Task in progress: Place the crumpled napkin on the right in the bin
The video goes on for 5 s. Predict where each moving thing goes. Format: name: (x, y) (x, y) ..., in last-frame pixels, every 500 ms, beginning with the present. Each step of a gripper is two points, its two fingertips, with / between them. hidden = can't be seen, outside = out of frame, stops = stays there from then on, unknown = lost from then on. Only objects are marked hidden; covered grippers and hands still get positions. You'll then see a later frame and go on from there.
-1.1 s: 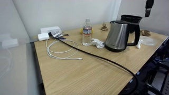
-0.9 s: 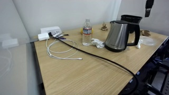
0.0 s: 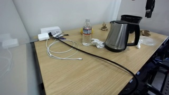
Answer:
crumpled white napkin: (138, 44) (138, 44) (138, 44) (138, 44) (138, 44) (138, 44) (138, 43) (137, 41) (135, 31) (132, 13) (132, 10)
gripper: (149, 18)/(147, 17) (150, 28)/(145, 28) (152, 31)/(147, 30) (145, 36)/(139, 35) (140, 39)/(132, 39) (142, 41)/(134, 42) (140, 43)/(134, 43) (137, 42)/(135, 42) (136, 31)/(135, 31) (132, 15)/(131, 14) outside

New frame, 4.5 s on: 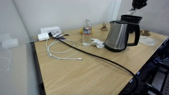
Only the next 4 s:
crumpled white napkin: (132, 12) (132, 10) (131, 8) (132, 10) (132, 16) hidden hidden hidden hidden
gripper: (132, 13)/(131, 13) outside (133, 5)/(132, 5) (132, 12)/(132, 12) (133, 17)/(132, 17) (135, 16)/(130, 15) (136, 15)/(129, 12) (136, 15)/(130, 13) (137, 15)/(133, 13)

